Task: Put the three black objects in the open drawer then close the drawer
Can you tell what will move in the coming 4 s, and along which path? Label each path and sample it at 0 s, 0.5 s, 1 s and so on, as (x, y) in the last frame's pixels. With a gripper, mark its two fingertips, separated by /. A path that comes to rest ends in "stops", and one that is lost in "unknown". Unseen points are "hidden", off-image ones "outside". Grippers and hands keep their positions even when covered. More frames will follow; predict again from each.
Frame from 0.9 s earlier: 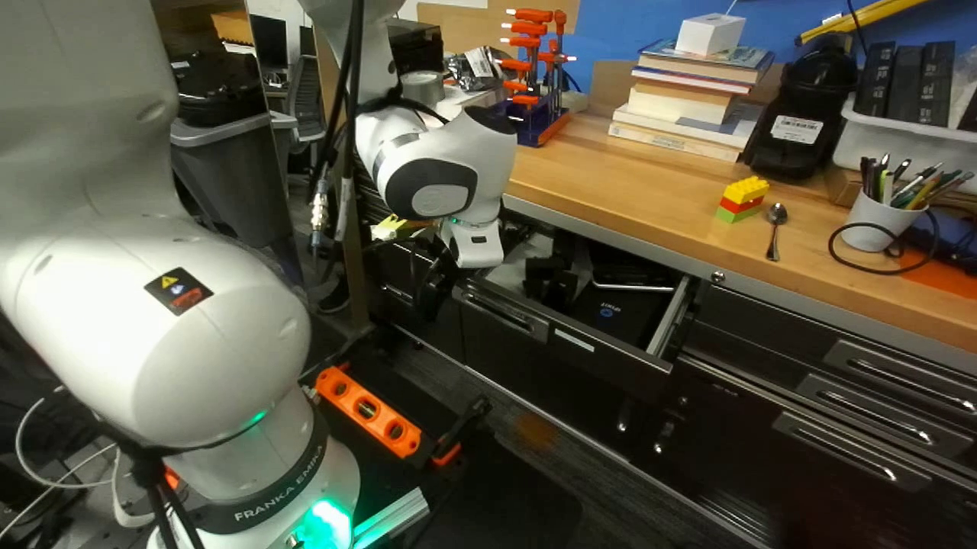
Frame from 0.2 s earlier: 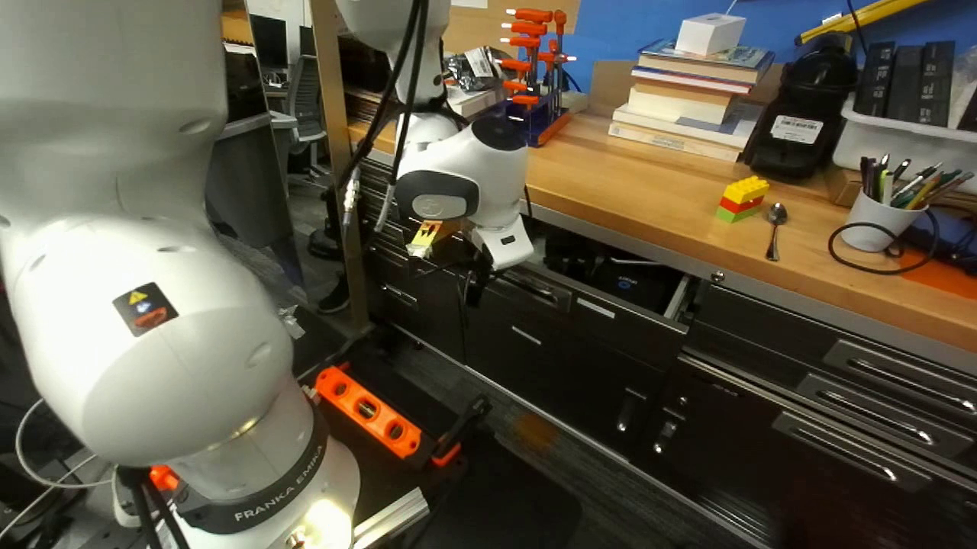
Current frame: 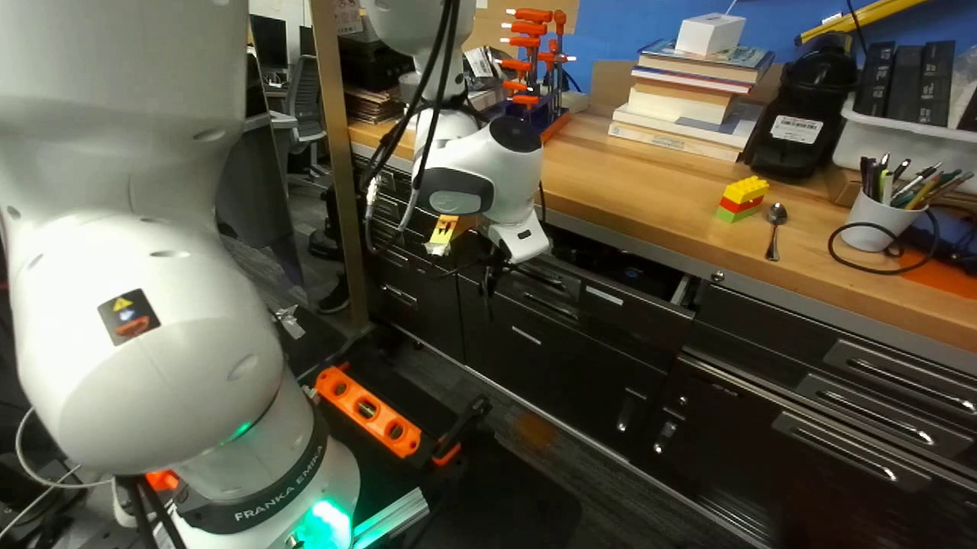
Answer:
gripper: (487, 294)/(497, 259) (510, 276)/(513, 241) (501, 275)/(500, 241) (469, 304)/(461, 272) (460, 274)/(433, 255) (436, 189)/(398, 182) (380, 120)/(336, 112) (367, 138)/(304, 126) (372, 165)/(302, 145)

